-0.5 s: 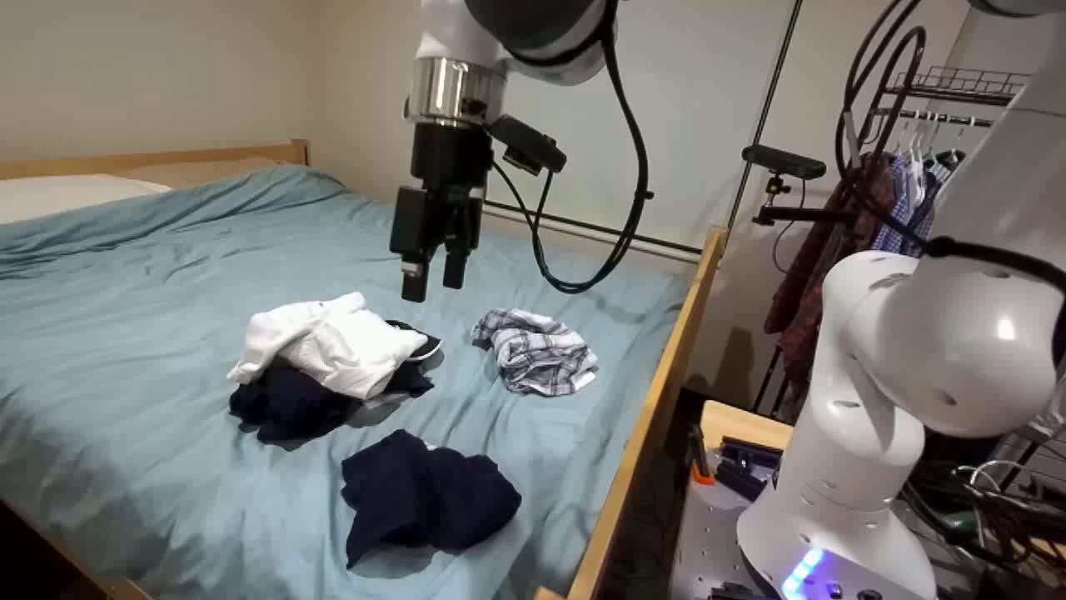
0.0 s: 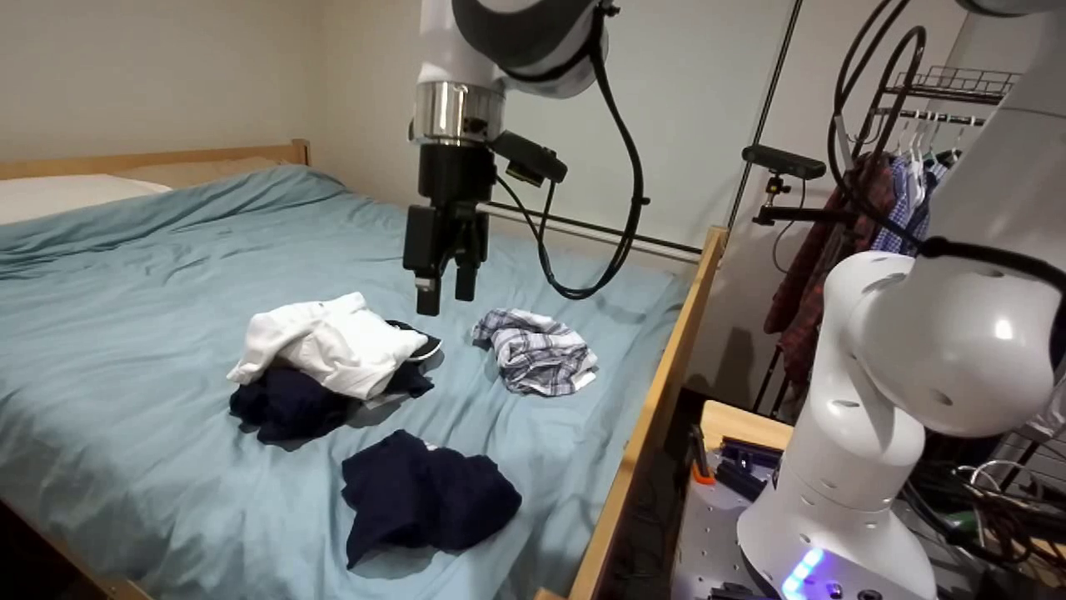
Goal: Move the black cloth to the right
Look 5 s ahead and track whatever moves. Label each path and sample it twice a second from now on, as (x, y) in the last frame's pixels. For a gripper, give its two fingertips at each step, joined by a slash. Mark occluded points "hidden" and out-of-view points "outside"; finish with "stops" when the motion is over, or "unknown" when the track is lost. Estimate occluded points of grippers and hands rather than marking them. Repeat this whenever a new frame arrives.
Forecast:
black cloth: (426, 498) (426, 498) (426, 498) (426, 498) (426, 498) (426, 498) (426, 498) (426, 499) (425, 496) (430, 464) (446, 387)
gripper: (464, 300)/(429, 314) (453, 301)/(416, 311) (433, 343)/(390, 341) (438, 360)/(399, 364) (445, 369)/(406, 381) (442, 424)/(396, 447) (434, 430)/(386, 457) (423, 461)/(376, 487) (418, 466)/(394, 479) (406, 442)/(399, 445) (443, 354)/(436, 355)

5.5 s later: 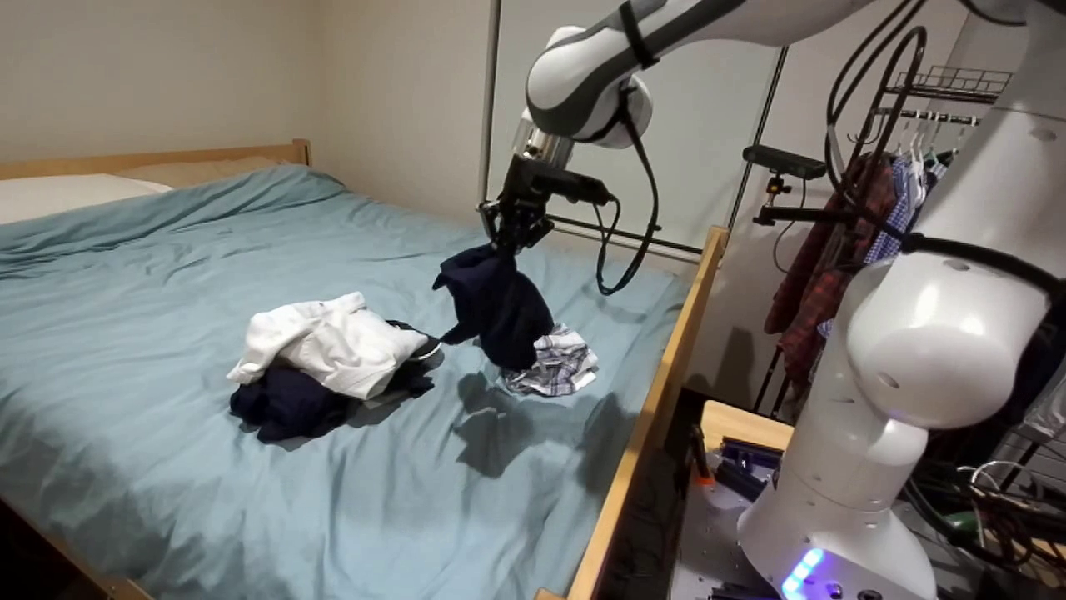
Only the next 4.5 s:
black cloth: (496, 303) (541, 259) (541, 267) (546, 293) (536, 318) (532, 324) stops
gripper: (503, 268)/(496, 267) (547, 224)/(540, 222) (550, 230)/(544, 228) (556, 259)/(551, 257) (547, 288)/(541, 286) (536, 296)/(529, 293) (533, 288)/(510, 274) (525, 246)/(486, 227) (493, 249)/(440, 234) (498, 265)/(443, 256)

